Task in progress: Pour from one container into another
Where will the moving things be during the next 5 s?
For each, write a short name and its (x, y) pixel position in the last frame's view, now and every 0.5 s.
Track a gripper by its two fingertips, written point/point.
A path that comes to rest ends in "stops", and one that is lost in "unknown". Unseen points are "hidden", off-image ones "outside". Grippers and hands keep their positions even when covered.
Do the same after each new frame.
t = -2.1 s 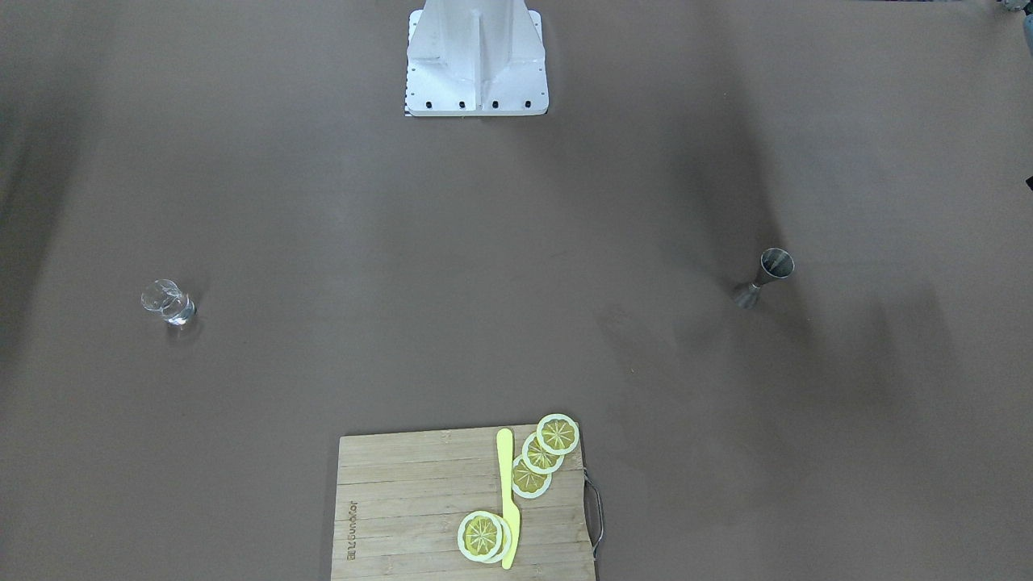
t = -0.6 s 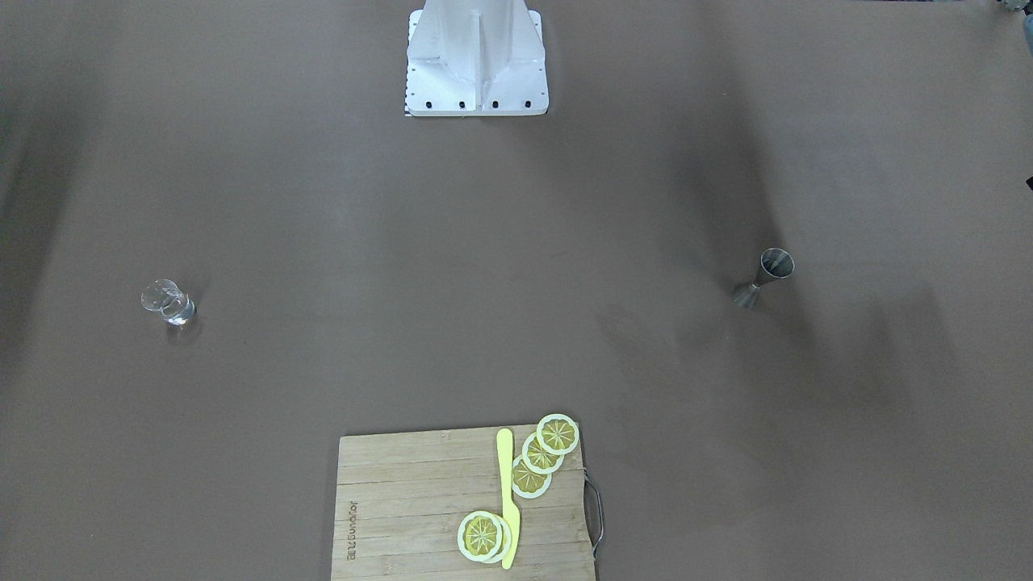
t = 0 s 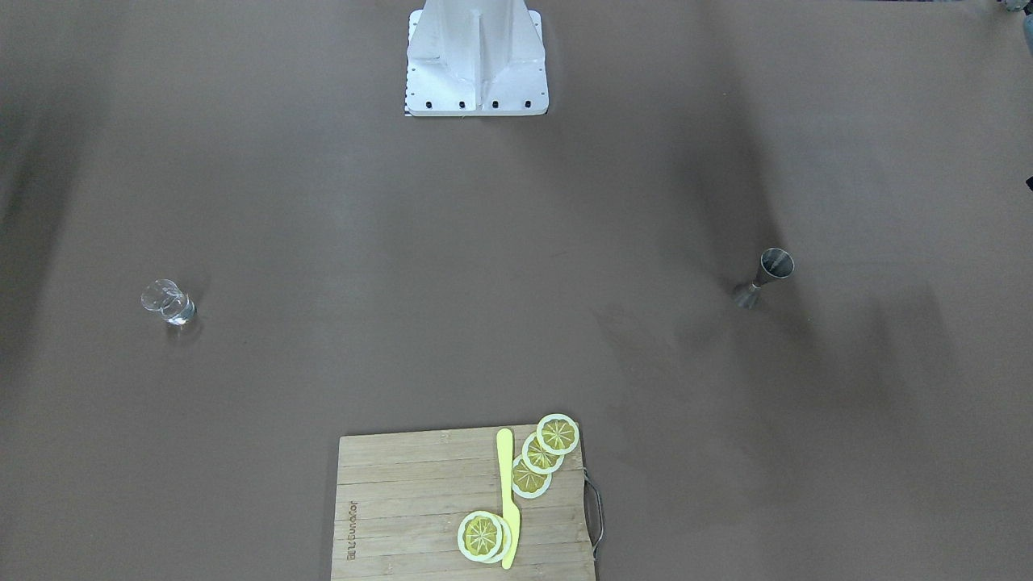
robot's left gripper: outside/(1028, 187) outside/(1028, 187) outside/(1028, 187) outside/(1028, 187) outside/(1028, 187) outside/(1028, 187) outside/(1028, 186) outside/(1028, 187) outside/(1030, 192) outside/(1025, 194) outside/(1022, 216)
robot's right gripper: outside outside outside outside outside outside outside outside outside (2, 161)/outside (1, 188)/outside

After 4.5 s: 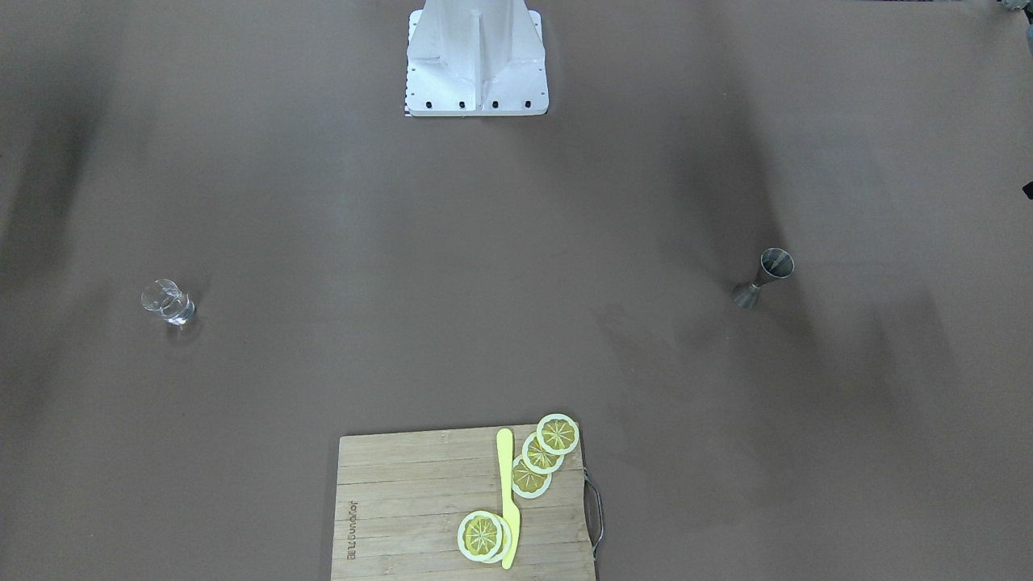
robot's left gripper: outside/(1025, 193) outside/(1023, 215) (1031, 208)/(982, 218) (941, 201)/(884, 207) (855, 177)/(800, 185) (797, 162)/(743, 167) (771, 165)/(716, 167) (756, 179)/(701, 183) (753, 201)/(699, 207) (768, 222)/(713, 232) (771, 238)/(719, 250)
robot's right gripper: (2, 161)/outside (1, 186)/outside (6, 208)/outside (19, 202)/outside (26, 197)/outside (55, 195)/(12, 252) (87, 196)/(44, 247) (94, 208)/(52, 257) (107, 218)/(71, 267) (120, 240)/(85, 290) (132, 264)/(97, 315)

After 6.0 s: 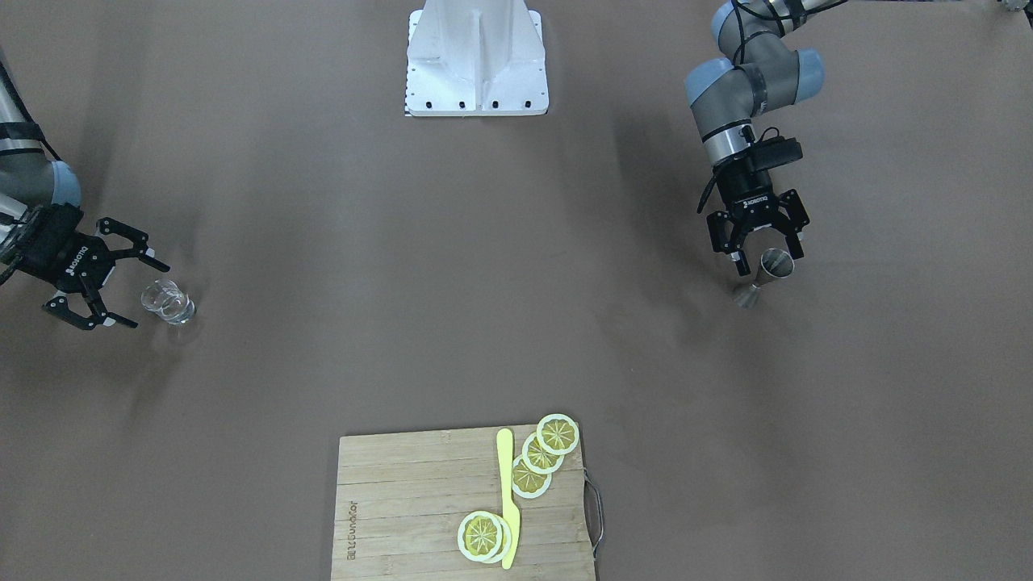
robot's left gripper: (796, 259)/(748, 275) (788, 267)/(740, 282) (790, 273)/(742, 289) (787, 276)/(739, 292) (791, 277)/(744, 292) (789, 278)/(741, 293) (784, 281)/(738, 295) (781, 287)/(746, 298) (782, 291)/(752, 301) (780, 293)/(754, 302) (771, 298)/(758, 302)
robot's right gripper: (168, 274)/(138, 325) (176, 283)/(145, 334) (180, 285)/(151, 335) (185, 286)/(160, 332) (186, 290)/(163, 330) (187, 292)/(165, 329) (189, 293)/(170, 327) (189, 296)/(174, 324) stops

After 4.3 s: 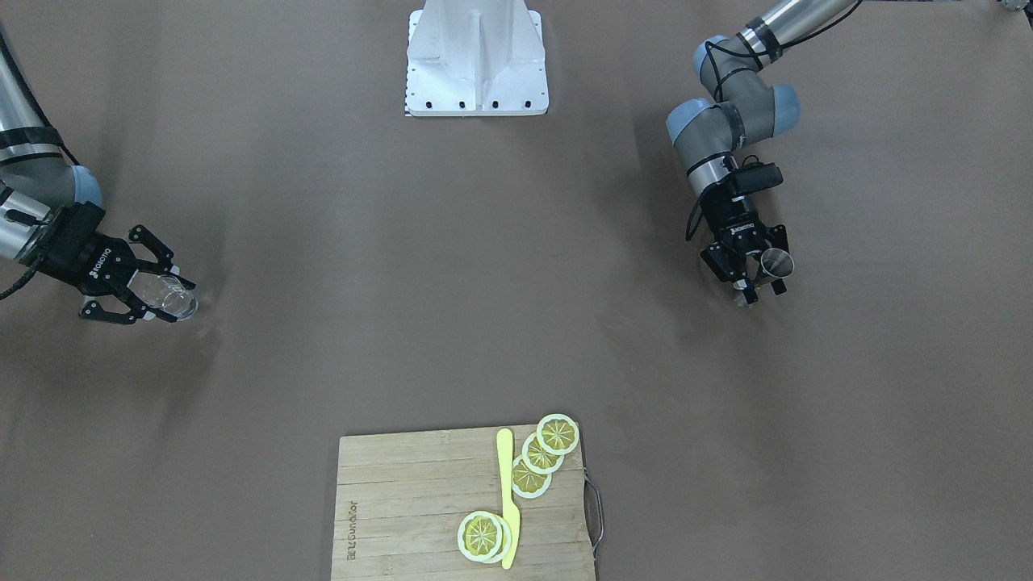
small clear glass cup: (171, 299) (175, 298) (178, 297) (187, 304) (198, 313) (230, 299) (279, 262) (314, 238) (310, 245) (307, 254) (306, 263)
steel double-cone jigger: (763, 279) (763, 279) (762, 279) (723, 273) (672, 265) (619, 257) (566, 248) (525, 240) (516, 233) (506, 226) (505, 224)
robot's left gripper: (782, 292)/(753, 302) (773, 297)/(756, 302) (770, 299)/(760, 302) (749, 294)/(737, 297) (677, 288)/(663, 289) (606, 285)/(592, 283) (573, 286)/(560, 283) (524, 267)/(512, 261) (506, 252)/(495, 245) (500, 255)/(491, 246) (497, 254)/(488, 244)
robot's right gripper: (194, 292)/(178, 320) (196, 291)/(179, 320) (203, 294)/(183, 323) (222, 296)/(201, 326) (232, 312)/(208, 341) (261, 307)/(236, 333) (320, 258)/(300, 285) (339, 229)/(325, 258) (330, 236)/(319, 267) (326, 250)/(317, 281) (324, 262)/(316, 292)

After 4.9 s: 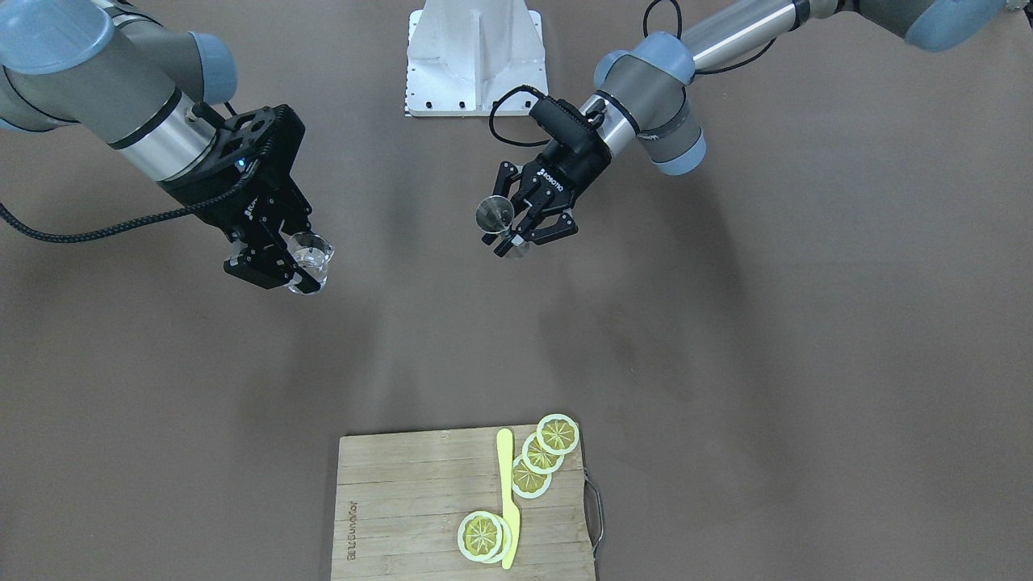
small clear glass cup: (307, 263) (305, 262) (304, 261) (302, 260) (299, 257) (290, 257) (278, 259) (275, 256) (275, 252) (280, 242) (298, 223)
steel double-cone jigger: (504, 224) (510, 222) (516, 220) (522, 218) (524, 220) (514, 224) (494, 228) (471, 228) (447, 226) (427, 222) (417, 216)
robot's left gripper: (497, 254)/(487, 245) (493, 248)/(485, 239) (505, 242)/(496, 232) (517, 248)/(509, 238) (518, 248)/(510, 238) (515, 247)/(508, 236) (490, 254)/(483, 244) (458, 250)/(451, 239) (436, 250)/(430, 239) (422, 247)/(416, 237) (403, 238)/(397, 228)
robot's right gripper: (324, 260)/(316, 290) (311, 269)/(303, 298) (310, 267)/(303, 294) (320, 257)/(313, 285) (318, 255)/(311, 283) (308, 257)/(299, 286) (295, 257)/(286, 287) (277, 263)/(266, 293) (278, 258)/(268, 288) (308, 236)/(301, 266) (339, 213)/(335, 243)

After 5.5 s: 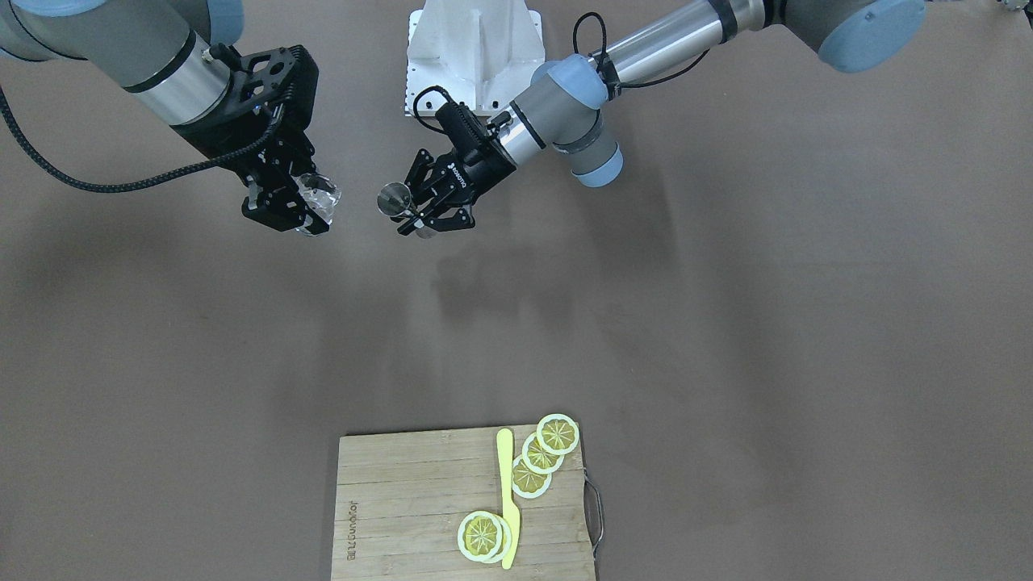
small clear glass cup: (315, 205) (311, 202) (306, 200) (302, 197) (311, 191) (321, 184) (331, 177) (341, 174) stops
robot's right gripper: (328, 201)/(324, 232) (315, 201)/(311, 231) (309, 205)/(305, 236) (313, 195)/(309, 225) (324, 180)/(324, 208) (331, 176)/(331, 204) (338, 175)/(338, 203) (345, 173)/(345, 201) stops

